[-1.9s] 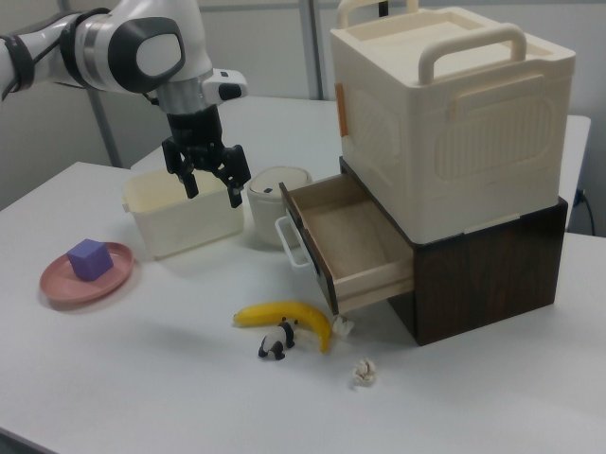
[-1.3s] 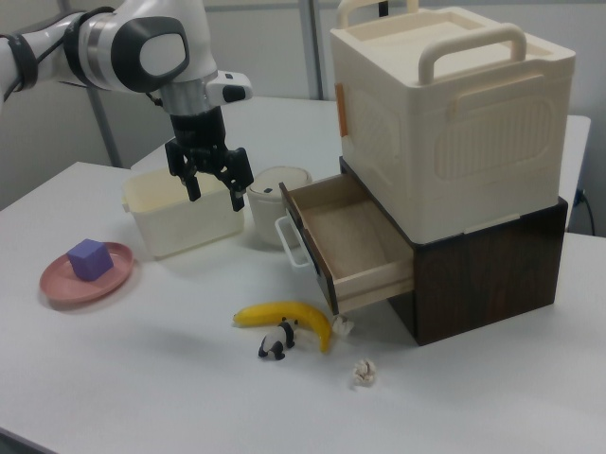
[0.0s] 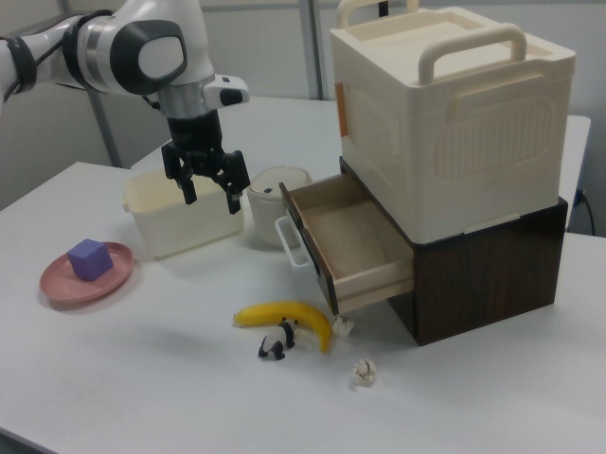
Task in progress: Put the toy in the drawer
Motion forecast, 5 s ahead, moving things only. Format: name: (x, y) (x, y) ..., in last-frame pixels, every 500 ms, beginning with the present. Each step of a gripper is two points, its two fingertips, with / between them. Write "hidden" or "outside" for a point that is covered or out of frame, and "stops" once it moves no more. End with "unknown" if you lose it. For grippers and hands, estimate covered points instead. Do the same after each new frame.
toy panda: (277, 339) (277, 339) (277, 339) (277, 339) (277, 339) (277, 339) (269, 329) (249, 305) (228, 281) (226, 251) (258, 209)
gripper: (235, 211)/(194, 203) (233, 218)/(192, 210) (227, 224)/(185, 216) (244, 263)/(199, 259) (275, 311)/(232, 305) (286, 335)/(245, 327) (283, 347)/(257, 341) (279, 345)/(262, 341) (245, 334)/(227, 331) (215, 245)/(197, 240) (242, 196)/(225, 191)

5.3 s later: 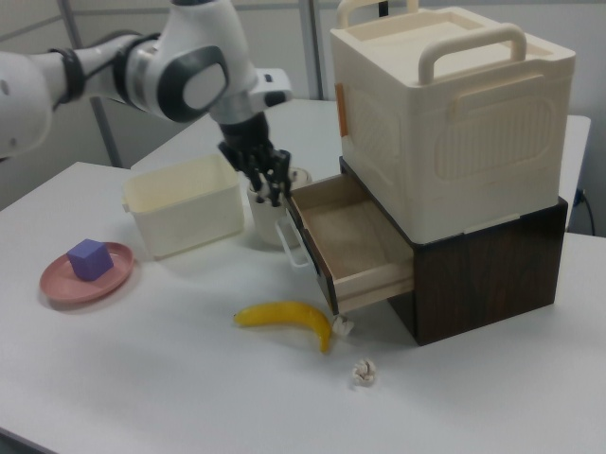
toy panda: (275, 186) (296, 199) (317, 212) (338, 225) stops
gripper: (276, 194)/(260, 189) (312, 204)/(297, 198) (336, 221)/(321, 215) (339, 232)/(324, 226) (349, 238)/(321, 225) (350, 231)/(316, 216) (335, 210)/(302, 194) (291, 191)/(257, 174) (227, 179)/(190, 169) (217, 185)/(180, 177) (218, 187)/(178, 181)

